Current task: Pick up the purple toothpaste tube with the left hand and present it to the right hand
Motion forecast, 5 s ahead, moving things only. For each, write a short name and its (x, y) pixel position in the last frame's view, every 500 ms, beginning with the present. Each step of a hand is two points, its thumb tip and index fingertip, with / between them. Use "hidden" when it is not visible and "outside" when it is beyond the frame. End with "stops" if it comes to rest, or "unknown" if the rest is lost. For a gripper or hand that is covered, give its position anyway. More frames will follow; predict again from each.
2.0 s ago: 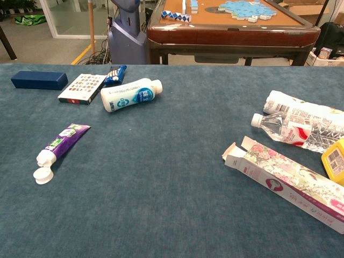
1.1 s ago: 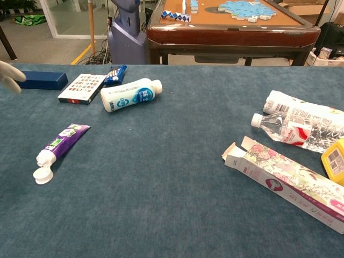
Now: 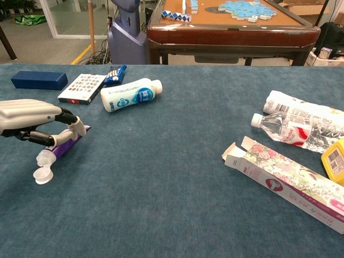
purple toothpaste tube: (61, 147) (48, 143) (35, 141) (38, 141) (40, 139) (42, 136) (42, 136) (42, 136) (42, 136) (42, 136) (46, 130)
left robot hand: (72, 134)/(75, 139) (58, 127)/(59, 132) (38, 127)/(43, 127) (33, 140)/(47, 126) (40, 142)/(55, 128) (49, 138)/(64, 120) (33, 142)/(48, 122) (31, 142)/(47, 124) (35, 141)/(48, 127) (35, 141)/(45, 129) (41, 136)/(46, 125)

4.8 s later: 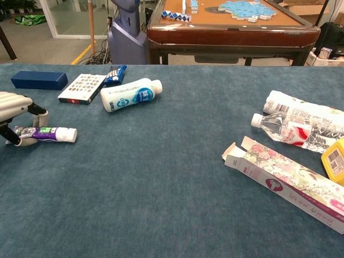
purple toothpaste tube: (42, 135) (52, 123) (67, 110) (101, 96) (117, 84) (126, 80) (137, 80) (139, 79) (140, 81) (139, 84) (137, 84)
left robot hand: (37, 140)/(42, 130) (48, 130)/(50, 117) (63, 119)/(63, 104) (95, 107)/(95, 87) (110, 97)/(109, 76) (119, 94)/(116, 73) (130, 94)/(127, 72) (132, 92)/(129, 70) (133, 94)/(130, 71) (132, 96)/(130, 73) (130, 97)/(128, 74)
right robot hand: outside outside outside (247, 0)/(243, 0) (204, 0)/(207, 0) (150, 0)/(164, 0) (116, 0)/(136, 0) (95, 0)/(115, 0) (81, 0)/(102, 2) (66, 0)/(91, 6) (59, 3)/(84, 11)

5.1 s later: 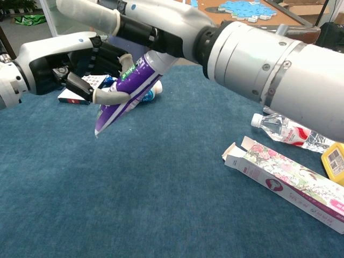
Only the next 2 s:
purple toothpaste tube: (137, 84) (137, 85) (118, 104) (97, 137) (101, 154)
left robot hand: (130, 97)/(128, 74) (130, 97)/(128, 74) (112, 114)/(113, 95) (87, 137)/(93, 125) (77, 134)/(87, 126)
right robot hand: (58, 4)/(83, 12) (56, 5)/(82, 13) (106, 0)/(124, 0) outside outside

